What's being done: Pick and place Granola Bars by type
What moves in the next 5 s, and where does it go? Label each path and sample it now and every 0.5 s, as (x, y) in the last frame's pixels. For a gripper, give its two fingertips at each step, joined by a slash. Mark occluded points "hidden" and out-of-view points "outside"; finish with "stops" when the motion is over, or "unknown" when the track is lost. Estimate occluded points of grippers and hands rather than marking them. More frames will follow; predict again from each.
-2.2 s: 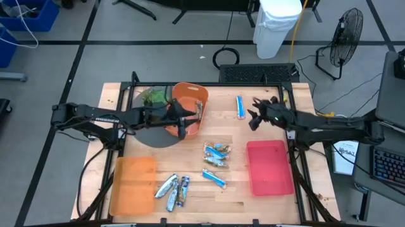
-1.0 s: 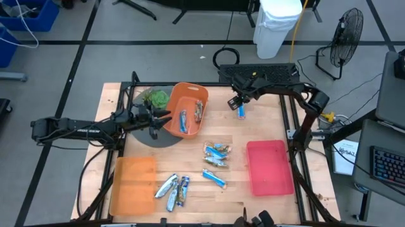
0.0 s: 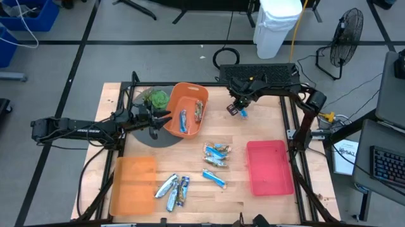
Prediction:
blue granola bar: (240, 107) (229, 111) (211, 112) (198, 105) (193, 104) stops
robot's right gripper: (238, 107)/(239, 106) (228, 107)/(228, 107) (204, 115)/(204, 115) (197, 99)/(197, 99) (193, 103)/(193, 103) (191, 102)/(191, 102) (189, 101)/(189, 101) stops

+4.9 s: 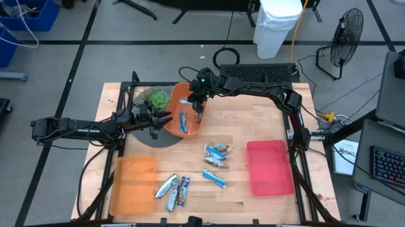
robot's left gripper: (172, 113)/(172, 118) (172, 113)/(172, 118) (172, 113)/(172, 118) (172, 113)/(173, 118) (170, 109)/(172, 114) (171, 112)/(173, 118) (165, 114)/(167, 120) (159, 117)/(160, 123) stops
robot's right gripper: (187, 101)/(188, 98) (185, 108)/(186, 105) (195, 137)/(194, 134) (225, 145)/(224, 142) (228, 152)/(227, 144) (223, 149)/(223, 141) (224, 148)/(224, 140) (224, 149)/(224, 142) (223, 150)/(224, 143) (223, 146)/(223, 146) (225, 151)/(225, 146)

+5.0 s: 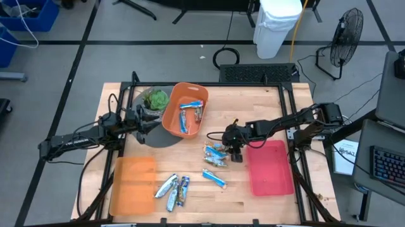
gold and teal granola bar: (218, 146) (218, 146) (217, 146) (216, 146) (225, 144) (240, 140) (251, 131) (260, 123) (264, 119) (260, 125) (256, 138)
robot's right gripper: (225, 151)/(225, 146) (225, 151)/(225, 143) (223, 150)/(223, 145) (223, 147)/(223, 147) (225, 140)/(225, 140) (249, 141)/(249, 141) (262, 145)/(262, 145) (269, 128)/(269, 128) (275, 121)/(275, 121) (266, 138)/(266, 138) (256, 136)/(256, 136)

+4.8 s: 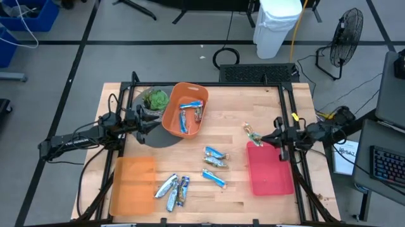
gold and teal granola bar: (253, 135) (260, 142) (266, 149) (265, 157) stops
robot's right gripper: (260, 139)/(260, 139) (257, 134)/(257, 134) (273, 149)/(273, 149) (269, 156)/(269, 156) (265, 161)/(265, 158) (248, 150)/(246, 145) (228, 161)/(227, 156) (225, 158)/(224, 153) (222, 159)/(221, 154) (224, 159)/(223, 154) (223, 157)/(223, 156)

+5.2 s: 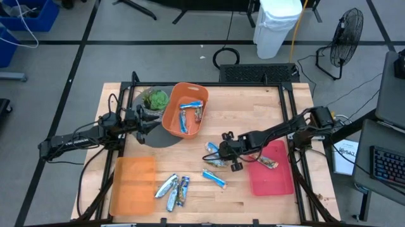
blue and gold granola bar: (216, 151) (215, 149) (220, 143) (223, 139) (225, 137) (239, 127) (250, 121) (257, 120) (259, 132) (270, 161) (263, 159)
robot's right gripper: (223, 154)/(223, 154) (224, 154)/(224, 153) (230, 146)/(230, 146) (232, 145)/(232, 145) (233, 143)/(233, 143) (245, 134)/(245, 134) (258, 128)/(258, 128) (260, 129)/(260, 128) (262, 138)/(262, 138) (278, 165)/(277, 165) (271, 162)/(271, 162)

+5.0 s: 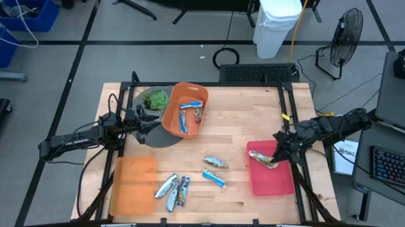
robot's right gripper: (271, 162)/(271, 162) (268, 165)/(268, 165) (258, 163)/(258, 163) (259, 166)/(259, 163) (245, 168)/(243, 161) (239, 168)/(237, 161) (235, 151)/(235, 145) (245, 181)/(241, 175) (235, 158)/(234, 151) (233, 159)/(233, 152) (236, 162)/(236, 156)

